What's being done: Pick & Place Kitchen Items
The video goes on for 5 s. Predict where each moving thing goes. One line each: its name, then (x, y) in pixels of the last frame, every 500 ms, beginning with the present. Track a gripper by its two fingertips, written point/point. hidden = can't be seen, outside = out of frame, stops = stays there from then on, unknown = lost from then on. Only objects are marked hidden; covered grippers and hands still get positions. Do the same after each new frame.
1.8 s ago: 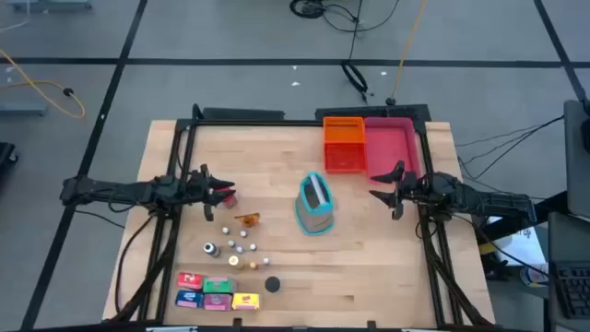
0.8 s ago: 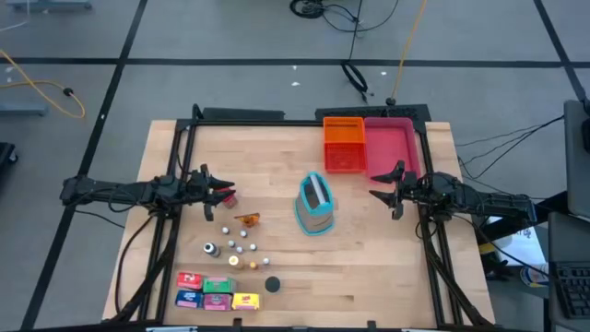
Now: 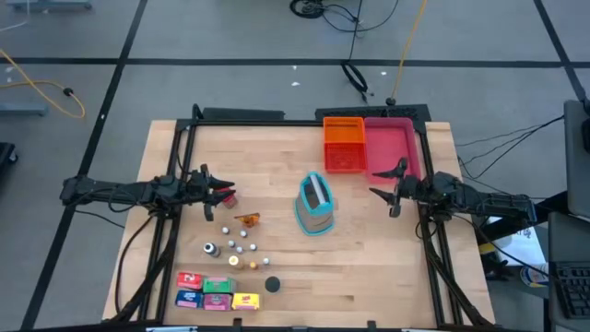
robot's left gripper: (236, 186)/(236, 192) (231, 172)/(234, 178) (230, 169)/(233, 174) (233, 177)/(234, 184) (230, 173)/(233, 183) (234, 163)/(239, 183) (225, 166)/(236, 183) (211, 181)/(227, 189) (217, 174)/(225, 190) (228, 178)/(220, 197) (229, 185)/(217, 200)

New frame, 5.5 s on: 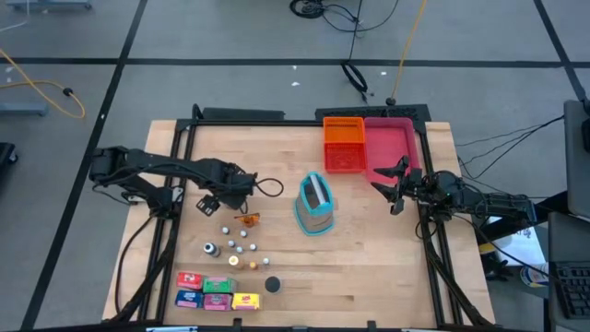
small jar with red lid: hidden hidden hidden hidden (263, 158) (275, 151) (282, 147) hidden hidden hidden (295, 152)
robot's left gripper: (229, 187)/(217, 201) (228, 191)/(221, 200) (223, 189)/(218, 200) (238, 166)/(235, 178) (255, 150)/(254, 164) (267, 145)/(265, 159) (280, 139)/(278, 153) (282, 140)/(280, 154) (280, 141)/(278, 155) (281, 141)/(279, 155) (286, 147)/(283, 161)
robot's right gripper: (371, 184)/(373, 172) (371, 184)/(373, 172) (371, 184)/(373, 172) (371, 183)/(373, 172) (365, 177)/(368, 166) (344, 169)/(348, 156) (318, 167)/(321, 152) (298, 168)/(300, 153) (293, 163)/(296, 149) (291, 162)/(296, 141) (285, 163)/(290, 142)

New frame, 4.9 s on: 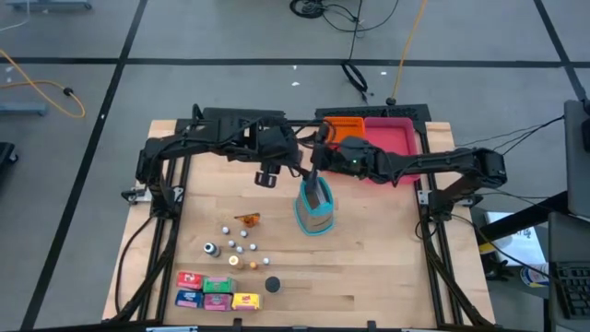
small jar with red lid: (295, 152) (296, 153) (297, 149) (318, 136) (339, 123) (352, 116) (353, 117) (354, 118) (355, 122) (355, 127) (355, 130)
robot's left gripper: (286, 146)/(283, 160) (286, 147)/(283, 161) (281, 132)/(280, 153) (261, 128)/(263, 148) (249, 128)/(254, 147) (253, 142)/(259, 158) (259, 144)/(266, 160) stops
robot's right gripper: (286, 161)/(292, 140) (286, 161)/(290, 146) (290, 158)/(293, 147) (311, 145)/(315, 134) (338, 130)/(345, 122) (351, 121)/(359, 116) (348, 122)/(355, 119) (349, 124)/(357, 121) (349, 123)/(359, 120) (348, 123)/(361, 119) (345, 122)/(358, 116)

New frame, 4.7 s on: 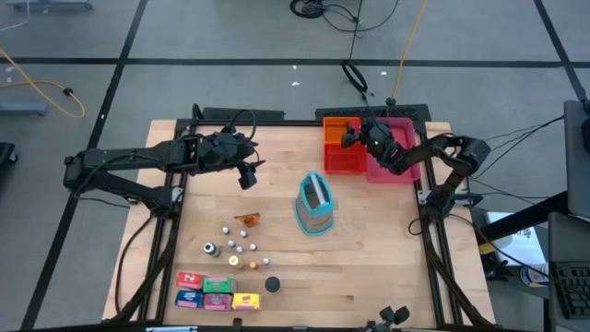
orange snack packet: (248, 219) (248, 219) (248, 219) (248, 219) (248, 219) hidden hidden hidden hidden (279, 160) (297, 153)
robot's left gripper: (259, 145)/(266, 160) (255, 148)/(261, 164) (249, 182)/(250, 197) (245, 197)/(247, 213) (245, 204)/(248, 219) (247, 209)/(249, 221) (248, 215)/(248, 215) (244, 205)/(244, 205) (259, 170)/(259, 170) (278, 151)/(278, 151) (298, 145)/(298, 145)
robot's right gripper: (346, 122)/(359, 117) (347, 124)/(359, 117) (343, 136)/(354, 126) (337, 147)/(347, 135) (333, 156)/(342, 142) (332, 157)/(341, 144) (332, 157)/(341, 144) (332, 157)/(341, 144) (331, 157)/(339, 143) (329, 158)/(334, 142) (311, 155)/(317, 139)

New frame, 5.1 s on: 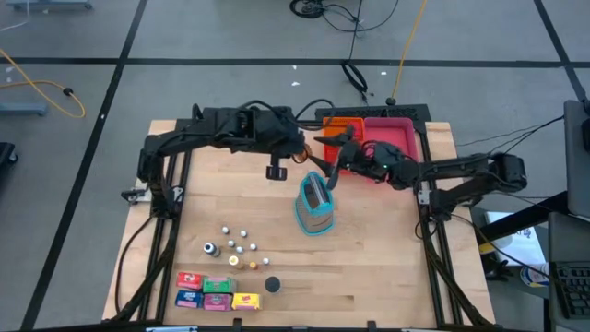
orange snack packet: (301, 151) (300, 152) (299, 152) (300, 148) (301, 141) (323, 124) (338, 117) (338, 118) (338, 120) (338, 121) (336, 125)
robot's left gripper: (298, 145)/(298, 145) (297, 145)/(297, 145) (295, 142)/(295, 143) (284, 135)/(285, 137) (262, 120)/(264, 129) (246, 125)/(250, 134) (249, 141)/(252, 149) (255, 152)/(258, 159) stops
robot's right gripper: (308, 154)/(314, 139) (304, 148)/(306, 142) (305, 144)/(305, 144) (307, 140)/(307, 140) (310, 134)/(310, 134) (332, 120)/(332, 120) (346, 115)/(346, 115) (344, 115)/(344, 115) (344, 118)/(344, 118) (344, 120)/(344, 120) (344, 123)/(345, 123)

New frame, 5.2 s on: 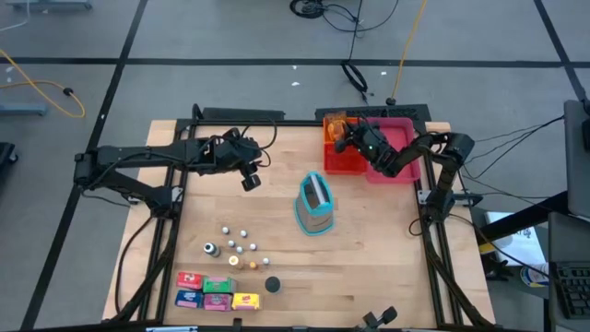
robot's left gripper: (259, 153)/(262, 161) (258, 155)/(261, 163) (251, 183)/(252, 192) (243, 207)/(244, 215) (242, 226)/(243, 234) (242, 228)/(243, 235) (242, 229)/(243, 236) (245, 229)/(246, 236) (245, 232)/(246, 237) (245, 233)/(245, 236) (251, 206)/(251, 209)
robot's right gripper: (343, 124)/(345, 123) (338, 123)/(343, 120) (340, 135)/(344, 131) (336, 155)/(339, 150) (335, 158)/(338, 153) (335, 158)/(338, 153) (335, 158)/(338, 153) (335, 158)/(338, 153) (335, 159)/(338, 153) (335, 159)/(338, 153) (337, 154)/(340, 149)

